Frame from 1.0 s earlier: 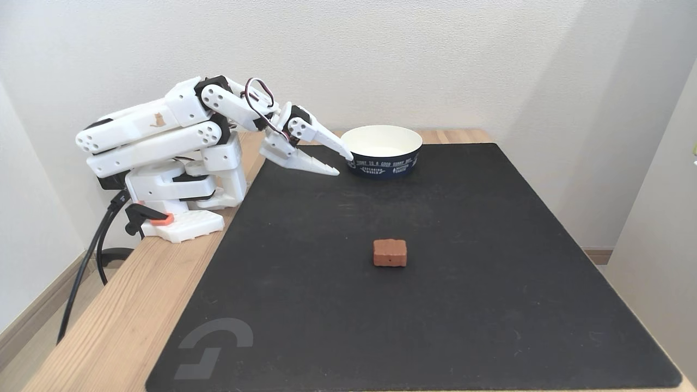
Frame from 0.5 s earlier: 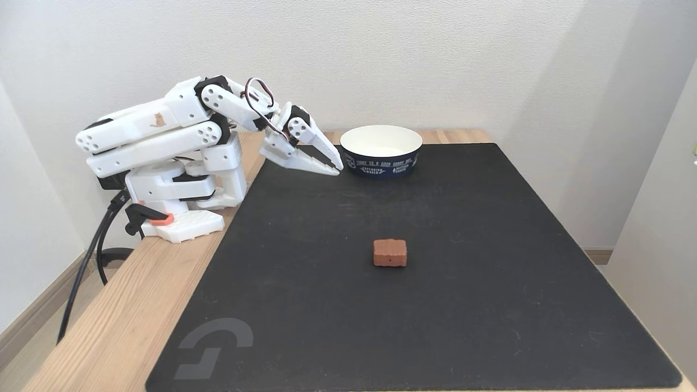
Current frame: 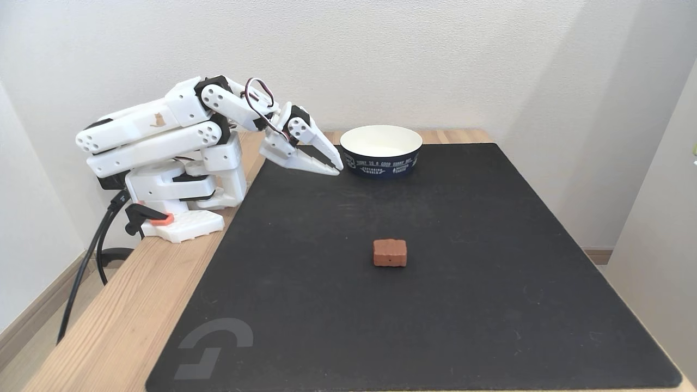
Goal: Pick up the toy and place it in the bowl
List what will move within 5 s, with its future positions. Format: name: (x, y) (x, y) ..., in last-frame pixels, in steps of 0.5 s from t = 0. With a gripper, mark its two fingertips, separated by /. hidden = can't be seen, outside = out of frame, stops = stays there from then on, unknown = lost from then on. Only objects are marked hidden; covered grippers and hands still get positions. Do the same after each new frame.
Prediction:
small brown toy block: (390, 253) (390, 253) (390, 253) (390, 253) (390, 253) (390, 253) (390, 253) (390, 253) (394, 253) (398, 254) (397, 230)
white robot gripper: (338, 173)/(342, 168) (338, 173)/(365, 131) (344, 195)/(388, 166) (350, 217)/(412, 201) (356, 237)/(424, 228) (362, 257)/(428, 248) (364, 266)/(428, 259) (367, 265)/(432, 262) (376, 264)/(419, 264) (379, 266)/(417, 268) (381, 241)/(415, 241)

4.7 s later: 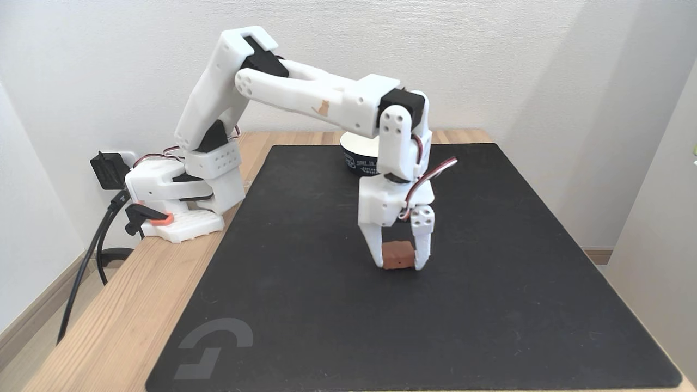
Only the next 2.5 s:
small brown toy block: (399, 255) (397, 214) (394, 174) (394, 155) (394, 161) (394, 161)
white robot gripper: (380, 267)/(418, 269) (381, 224)/(414, 222) (382, 181)/(409, 174) (390, 149)/(423, 126) (384, 161)/(408, 142) (354, 180)/(364, 173)

